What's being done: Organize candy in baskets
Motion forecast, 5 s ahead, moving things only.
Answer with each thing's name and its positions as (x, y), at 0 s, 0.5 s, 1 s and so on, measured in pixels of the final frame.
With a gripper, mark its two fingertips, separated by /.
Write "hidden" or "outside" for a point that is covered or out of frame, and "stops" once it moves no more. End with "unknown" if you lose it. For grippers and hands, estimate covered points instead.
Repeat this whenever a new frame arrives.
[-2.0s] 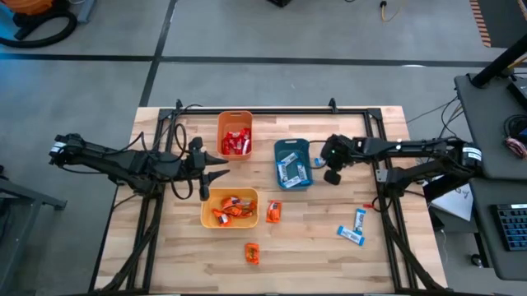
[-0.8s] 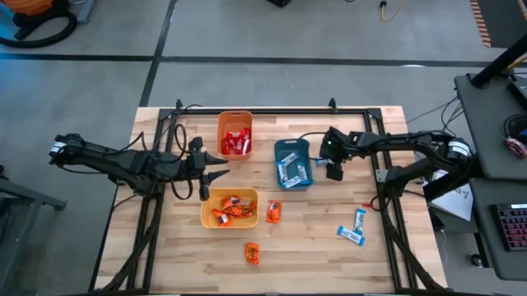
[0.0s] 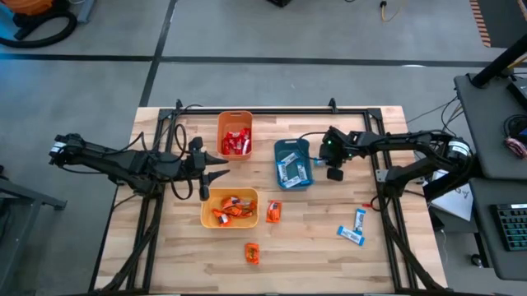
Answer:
blue and white candy bar: (327, 162) (329, 165) (328, 173) (329, 175) (326, 187) (327, 206) (326, 206) (325, 206) (325, 206) (325, 206) (321, 211)
robot's left gripper: (229, 163)/(230, 170) (229, 163)/(230, 170) (229, 163)/(230, 170) (229, 163)/(230, 170) (229, 163)/(230, 170) (232, 165)/(234, 172) (250, 185)/(250, 190) (257, 206)/(256, 211) (260, 225)/(259, 230) stops
robot's right gripper: (327, 163)/(328, 163) (329, 164)/(329, 164) (328, 174)/(328, 174) (330, 174)/(330, 174) (328, 188)/(328, 188) (328, 207)/(328, 207) (326, 203)/(326, 203) (324, 197)/(324, 197) (324, 201)/(324, 200) stops

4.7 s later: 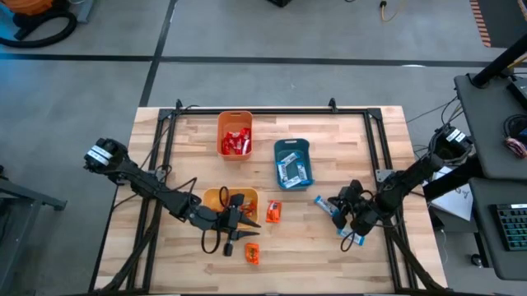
blue and white candy bar: (325, 206) (318, 215) (311, 224) (309, 227) (309, 226) (309, 226) (309, 226) (308, 226) (308, 226) (309, 223) (305, 210)
robot's left gripper: (260, 228)/(259, 233) (261, 228)/(260, 233) (264, 230)/(263, 235) (278, 238)/(277, 243) (284, 232)/(283, 237) (292, 235)/(292, 240) (293, 234)/(292, 239) (292, 231)/(291, 235) (291, 230)/(290, 235) (283, 224)/(282, 229) (263, 208)/(262, 213)
robot's right gripper: (329, 200)/(329, 200) (323, 203)/(323, 203) (309, 219)/(309, 219) (311, 227)/(311, 227) (320, 232)/(320, 232) (318, 229)/(318, 229) (311, 228)/(312, 218) (303, 231)/(305, 219) (305, 226)/(305, 224) (305, 227)/(305, 225) (299, 213)/(300, 211)

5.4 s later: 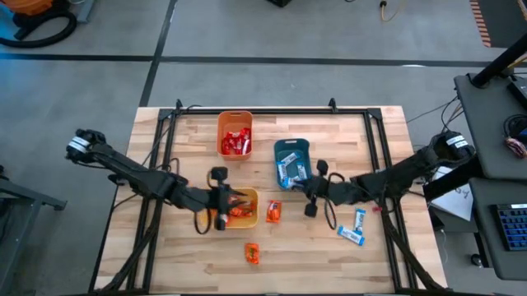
blue and white candy bar: (302, 184) (299, 178) (296, 172) stops
robot's left gripper: (248, 197)/(248, 201) (231, 175)/(232, 180) stops
robot's right gripper: (292, 186)/(293, 184) (293, 163)/(293, 161) (292, 163)/(294, 160) (290, 169)/(292, 164) (289, 200)/(288, 194) (281, 217)/(280, 208) (277, 223)/(275, 213) (277, 223)/(276, 214) (277, 220)/(276, 216) (277, 217)/(277, 217) (274, 216)/(274, 216)

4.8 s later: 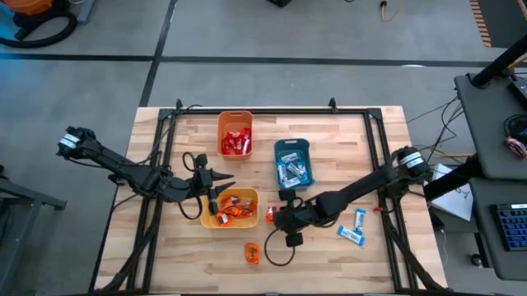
orange candy packet: (273, 214) (257, 211) (246, 209) (243, 206) (245, 203) (249, 200) stops
robot's left gripper: (234, 177)/(235, 181) (234, 180)/(235, 185) (222, 192)/(221, 198) (219, 200)/(219, 205) (222, 202)/(221, 208) (226, 205)/(226, 210) (228, 203)/(228, 208) (234, 205)/(234, 210) (236, 204)/(236, 209) stops
robot's right gripper: (276, 218)/(276, 218) (263, 212)/(263, 212) (250, 209)/(250, 209) (249, 204)/(249, 204) (248, 205)/(249, 199) (249, 202)/(251, 191) (258, 203)/(260, 189) (256, 201)/(258, 187) (292, 217)/(294, 204) (327, 226)/(329, 212) (351, 215)/(360, 208)

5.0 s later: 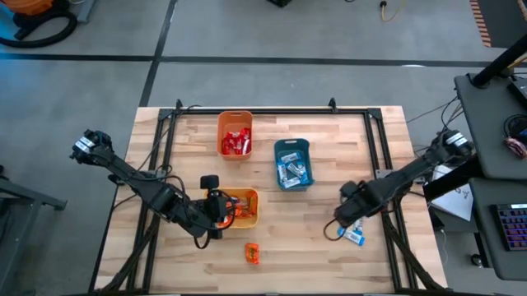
blue and white candy bar: (359, 221) (359, 221) hidden hidden hidden (342, 213) (323, 182) (307, 167) (294, 166) (287, 168) (287, 168)
robot's left gripper: (236, 201)/(236, 206) (236, 200)/(236, 205) (236, 199)/(236, 204) (236, 199)/(236, 204) (236, 200)/(236, 204) (236, 200)/(237, 204) (236, 196)/(237, 200) (237, 193)/(237, 198) (236, 193)/(238, 197) (237, 194)/(238, 199) (240, 215)/(240, 220)
robot's right gripper: (351, 215)/(360, 208) (356, 219)/(368, 215) (354, 224)/(365, 220) (355, 221)/(360, 219) (355, 221)/(358, 219) (347, 214)/(348, 214) (322, 184)/(322, 184) (308, 158)/(309, 158) (298, 161)/(301, 158) (292, 171)/(297, 165) (300, 192)/(302, 186)

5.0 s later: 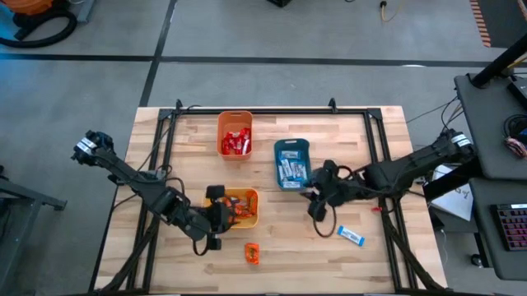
orange candy packet: (252, 253) (252, 253) (252, 253) (252, 253) (252, 253) (252, 255) (253, 258) (238, 236) (224, 213) (225, 209) (225, 207)
robot's left gripper: (240, 215)/(240, 220) (246, 237)/(245, 243) (246, 262)/(245, 267) (250, 260)/(249, 271) (250, 256)/(248, 268) (251, 258)/(250, 262) (250, 261)/(250, 262) (238, 242)/(238, 242) (219, 211)/(219, 211) (217, 203)/(217, 203) (217, 200)/(218, 205)
robot's right gripper: (300, 192)/(302, 186) (315, 220)/(316, 213) (319, 233)/(321, 226) (320, 242)/(322, 235) (321, 243)/(322, 235) (320, 242)/(322, 235) (320, 241)/(321, 234) (318, 238)/(320, 232) stops

